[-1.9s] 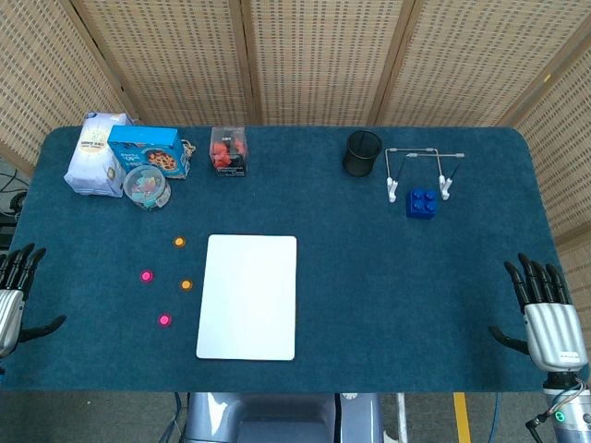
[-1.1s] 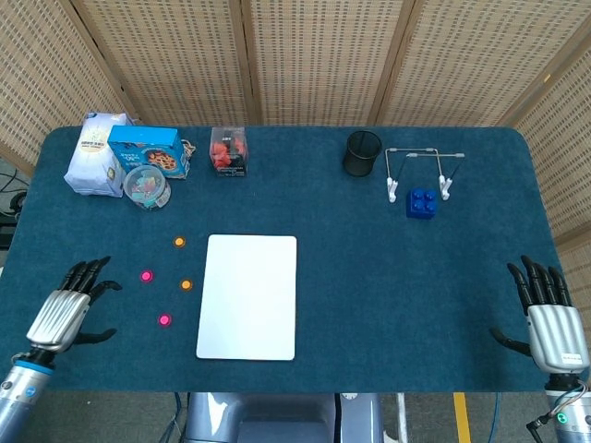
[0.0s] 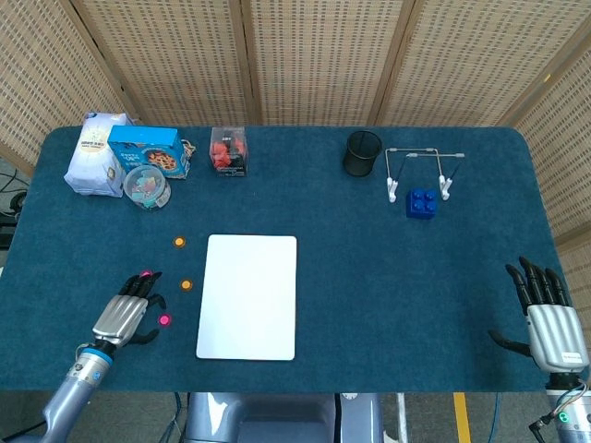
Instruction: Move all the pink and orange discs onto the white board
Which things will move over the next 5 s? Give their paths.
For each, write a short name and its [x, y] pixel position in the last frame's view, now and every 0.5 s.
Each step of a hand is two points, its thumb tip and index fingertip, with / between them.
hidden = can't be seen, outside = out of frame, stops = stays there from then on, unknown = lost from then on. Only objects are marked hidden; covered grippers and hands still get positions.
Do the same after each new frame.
pink disc: [164, 319] [164, 319] [164, 319] [167, 315] [196, 301] [227, 316] [231, 323] stops
left robot hand: [157, 331]/[164, 308] [163, 330]/[168, 308] [162, 329]/[167, 310] [163, 323]/[167, 308] [191, 308]/[196, 293] [221, 323]/[227, 307] [212, 321]/[228, 283] [189, 302]/[198, 277] [184, 295]/[191, 277] stops

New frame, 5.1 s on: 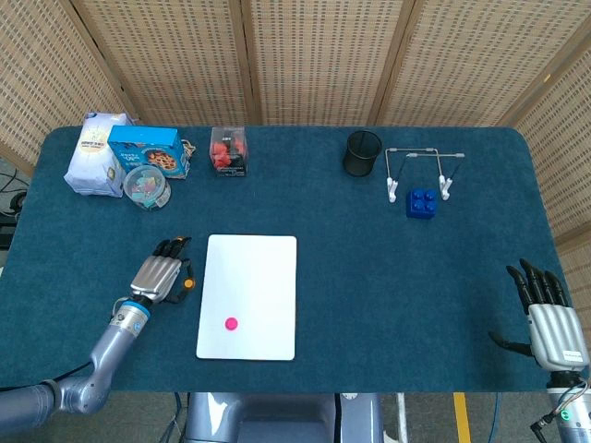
orange disc: [189, 283] [218, 275] [233, 279] stops
orange disc: [179, 242] hidden [179, 242] hidden [179, 242] [179, 242] [183, 241] [211, 251] [243, 271] [251, 278] [252, 284]
left robot hand: [186, 292]/[191, 276] [215, 284]/[221, 267] [224, 282]/[230, 261] [201, 269]/[208, 243] [171, 253]/[176, 233] [178, 251]/[182, 234] [182, 250]/[186, 235] [208, 260]/[215, 244] [240, 280]/[248, 265] [249, 287]/[254, 273] [242, 287]/[248, 271]

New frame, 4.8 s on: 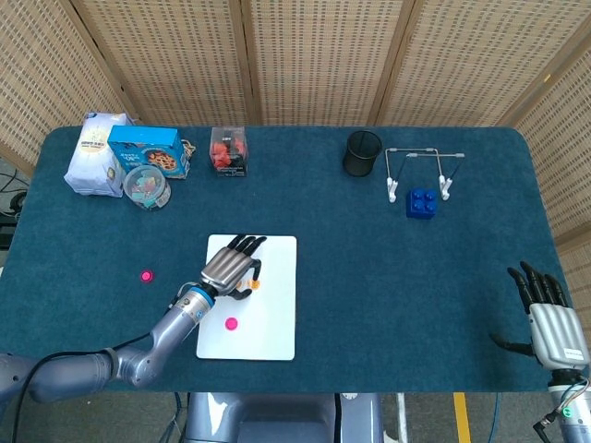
pink disc: [146, 276] [146, 276] [146, 276] [146, 276] [146, 275] [147, 275] [147, 274] [157, 275] [198, 288] [241, 317] [244, 325]
left robot hand: [250, 291]/[255, 279] [229, 281]/[238, 260] [173, 279]/[179, 260] [149, 281]/[153, 264] [144, 282]/[147, 266] [145, 283]/[149, 268] [147, 283]/[150, 268] [157, 284]/[161, 269] [196, 297]/[203, 281] [239, 326]/[248, 312] [242, 334]/[250, 321]

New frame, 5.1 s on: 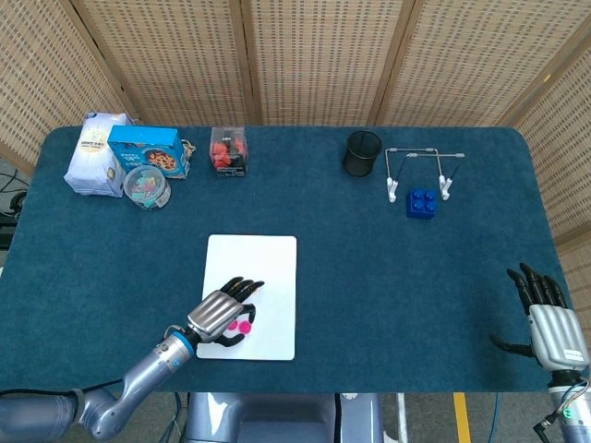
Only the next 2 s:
left robot hand: [243, 336]/[250, 322] [243, 338]/[250, 324] [243, 339]/[252, 323] [239, 338]/[256, 308] [224, 325]/[248, 267]

